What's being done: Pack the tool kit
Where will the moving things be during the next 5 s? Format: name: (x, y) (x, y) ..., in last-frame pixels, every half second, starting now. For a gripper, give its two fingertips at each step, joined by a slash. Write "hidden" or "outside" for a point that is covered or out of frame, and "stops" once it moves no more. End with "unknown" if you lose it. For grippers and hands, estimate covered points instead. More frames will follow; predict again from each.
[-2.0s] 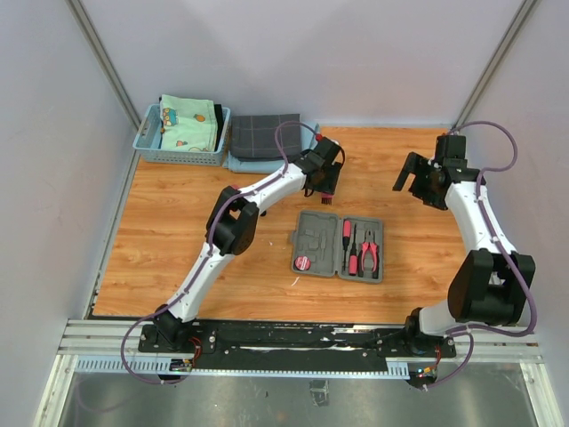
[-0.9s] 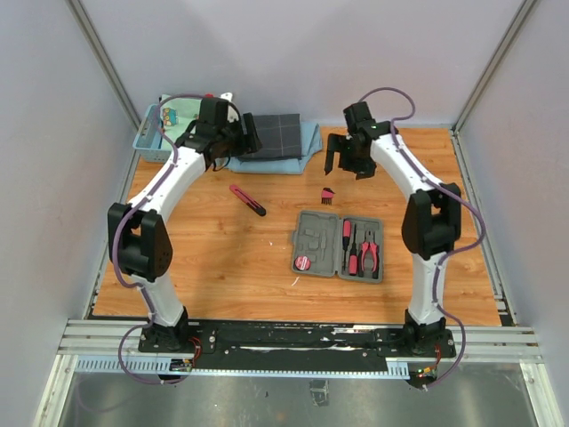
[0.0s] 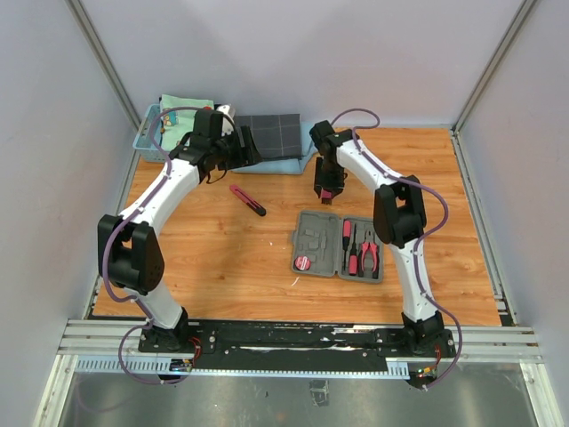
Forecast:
pink and black hex key set: (327, 196) (327, 196) (327, 196) (328, 197) (328, 197) (330, 178) (323, 197) (314, 220) (307, 241) (305, 244) (301, 244)
robot's right gripper: (321, 197)/(332, 198) (320, 200)/(339, 202) (321, 193)/(339, 196) (324, 195)/(336, 197) (325, 195)/(335, 196) (326, 177)/(336, 178) (313, 200)/(323, 201) (305, 224)/(316, 224) (304, 239)/(314, 239) (300, 241)/(310, 241) (297, 242)/(307, 243)

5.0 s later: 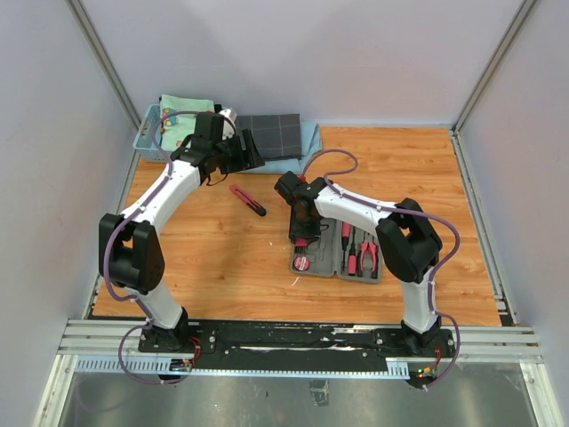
grey hinged tool case: (337, 246) (335, 247) (334, 247) (334, 247) (334, 247) (333, 247) (326, 246) stops
robot's left gripper: (244, 167)/(263, 162) (244, 167)/(263, 162) (244, 167)/(264, 162) (244, 167)/(264, 162) (244, 167)/(264, 162) (244, 168)/(264, 164) (244, 170)/(263, 165) (236, 162)/(256, 156) (192, 155)/(212, 145) (190, 168)/(210, 158) (192, 169)/(212, 159)
robot's right gripper: (297, 242)/(307, 243) (295, 242)/(306, 243) (294, 242)/(309, 244) (301, 242)/(305, 242) (303, 243)/(305, 243) (302, 246)/(304, 246) (292, 239)/(311, 239) (282, 207)/(313, 202) (257, 193)/(275, 179) (252, 208)/(268, 194) (255, 207)/(258, 204)

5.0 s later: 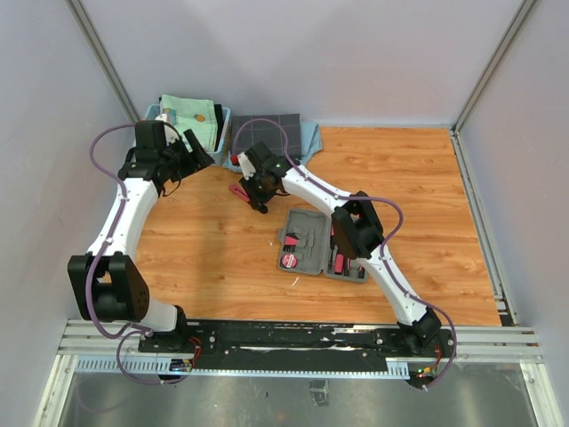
pink and black utility knife: (248, 198) (258, 171) (311, 192) (320, 229) (316, 245) (316, 247) (316, 248) (316, 248) (315, 247) (311, 238) (332, 204)
robot's right gripper: (255, 207)/(259, 203) (264, 181)/(269, 177) (315, 204)/(321, 203) (319, 237)/(325, 238) (313, 253)/(320, 253) (310, 253)/(320, 254) (304, 237)/(314, 238) (309, 242)/(319, 242) (309, 245)/(319, 245) (313, 248)/(316, 248) (329, 200)/(331, 200)

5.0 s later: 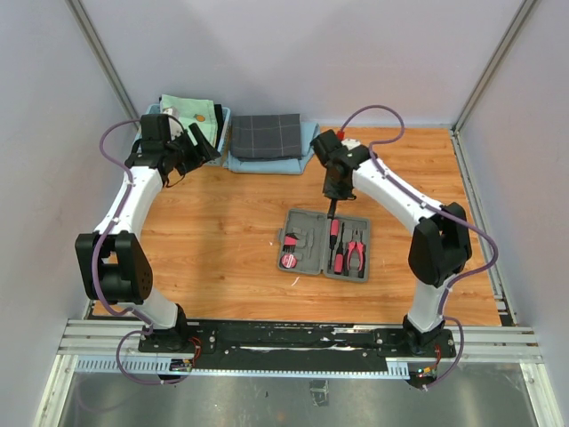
pink and black utility knife: (335, 199) (352, 195) (354, 197) (355, 197) (355, 197) (353, 193) (335, 205) (317, 233) (317, 242) (316, 246) (319, 250)
robot's right gripper: (335, 197)/(337, 198) (353, 192)/(356, 192) (344, 195)/(361, 193) (348, 189)/(367, 191) (345, 196)/(360, 199) (351, 197)/(355, 198) (337, 186)/(342, 187) (313, 238)/(318, 238) (315, 243)/(320, 243) (314, 247)/(319, 247) (314, 249)/(319, 250)

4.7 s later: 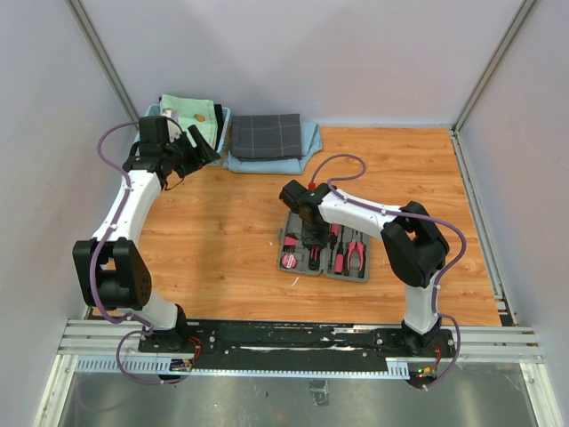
robot's left gripper: (201, 166)/(218, 155) (201, 166)/(219, 155) (203, 167)/(220, 156) (203, 167)/(220, 156) (203, 167)/(220, 156) (203, 167)/(220, 156) (203, 167)/(220, 156) (206, 161)/(223, 152) (234, 174)/(252, 168) (253, 192)/(270, 188) (268, 213)/(283, 207)
robot's right gripper: (314, 248)/(319, 248) (315, 250)/(320, 250) (318, 251)/(331, 251) (323, 248)/(329, 248) (322, 250)/(323, 250) (322, 252)/(322, 252) (316, 257)/(317, 257) (299, 217)/(317, 217) (365, 204)/(386, 207) (365, 223)/(383, 225) (368, 224)/(383, 230)

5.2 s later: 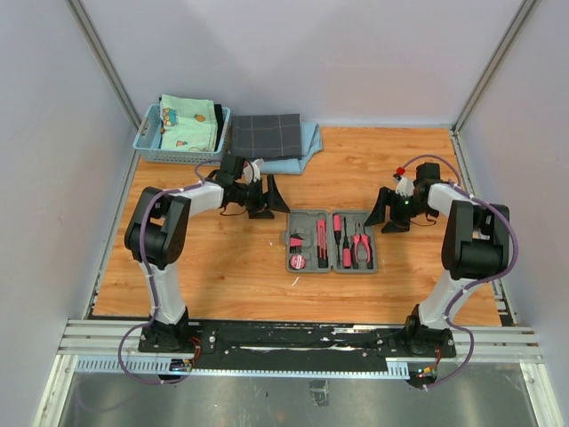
pink and black hex key set: (296, 243) (297, 243) (296, 238) (296, 228) (297, 226) hidden hidden hidden hidden hidden hidden
grey hinged tool case: (331, 241) (333, 241) (331, 238) (327, 233) (327, 232) (328, 230) (323, 228) (315, 235) stops
robot's left gripper: (275, 217)/(289, 210) (290, 231)/(304, 223) (294, 226)/(307, 216) (300, 215)/(312, 204) (301, 214)/(313, 203) (303, 214)/(316, 203) (306, 212)/(318, 202) (307, 212)/(319, 201) (305, 213)/(318, 203) (281, 219)/(301, 213) (290, 240)/(305, 230)
robot's right gripper: (366, 224)/(381, 230) (358, 223)/(371, 230) (357, 219)/(369, 226) (354, 213)/(365, 220) (350, 208)/(360, 216) (345, 203)/(354, 210) (333, 202)/(342, 209) (321, 202)/(328, 208) (323, 203)/(332, 208) (327, 223)/(339, 228) (323, 224)/(333, 229)

